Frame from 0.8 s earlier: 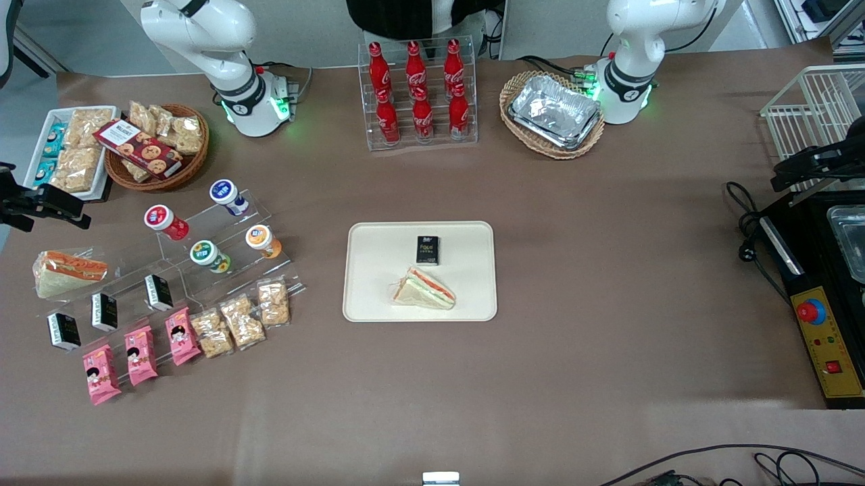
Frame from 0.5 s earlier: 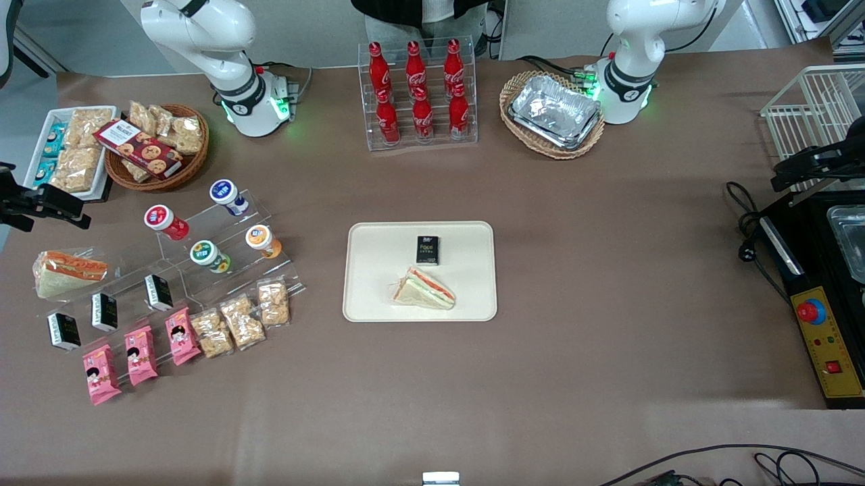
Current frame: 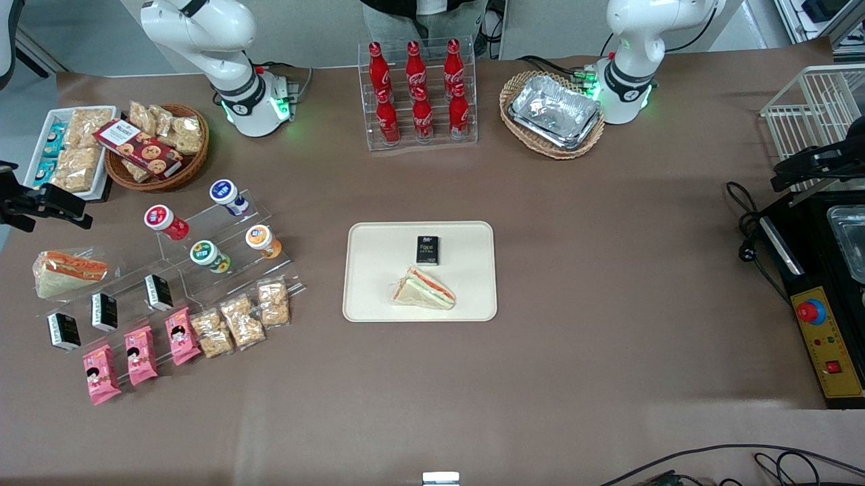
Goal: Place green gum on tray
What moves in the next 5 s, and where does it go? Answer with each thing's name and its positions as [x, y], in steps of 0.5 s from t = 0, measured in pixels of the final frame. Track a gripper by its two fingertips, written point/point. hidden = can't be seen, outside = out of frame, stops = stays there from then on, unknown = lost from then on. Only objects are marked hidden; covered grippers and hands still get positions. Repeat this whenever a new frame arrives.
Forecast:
green-lidded gum bottle: [210, 255] [210, 255] [210, 255] [210, 255] [210, 255] [210, 256] [211, 257] [212, 258] [191, 250] [200, 210] [333, 224]
gripper: [38, 227]/[89, 224] [50, 222]/[103, 216] [97, 210]/[145, 203] [126, 209]/[171, 203] [162, 243]/[201, 239] [184, 258]/[220, 254] [191, 258]/[221, 255] [197, 258]/[220, 256] [173, 254]/[199, 250] [173, 204]/[204, 200] [319, 221]/[347, 221]

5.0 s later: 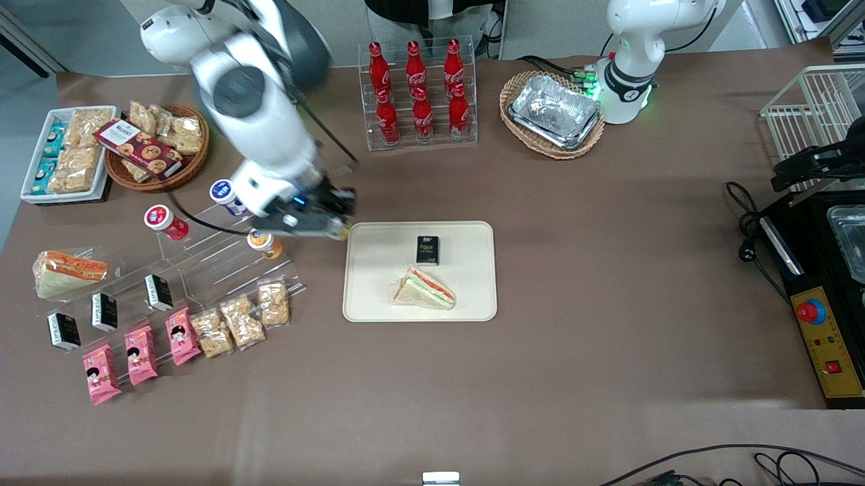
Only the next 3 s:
green-lidded gum bottle: [333, 224] hidden hidden hidden [374, 251] stops
gripper: [318, 220]/[346, 220] [360, 258]/[383, 258] [363, 252]/[385, 252] [355, 251]/[390, 251] [347, 255]/[383, 255] [263, 220]/[310, 221] [135, 244]/[185, 243]

